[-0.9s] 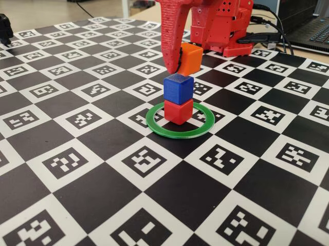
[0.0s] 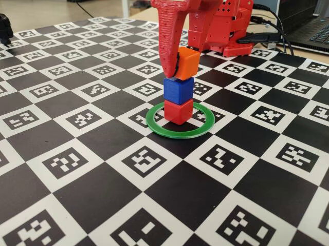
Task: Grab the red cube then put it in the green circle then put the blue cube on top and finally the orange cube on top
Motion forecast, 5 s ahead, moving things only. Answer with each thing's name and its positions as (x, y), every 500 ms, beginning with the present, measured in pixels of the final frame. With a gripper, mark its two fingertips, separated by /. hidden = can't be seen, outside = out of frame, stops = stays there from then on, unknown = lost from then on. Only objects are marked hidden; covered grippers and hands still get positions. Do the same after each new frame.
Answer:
red robot gripper: (171, 77)/(192, 67) (170, 79)/(192, 69) (155, 83)/(191, 70) (147, 72)/(192, 64) (153, 27)/(194, 32) outside outside (160, 28)/(158, 27) (164, 39)/(162, 38) (170, 53)/(167, 52) (179, 60)/(175, 59)

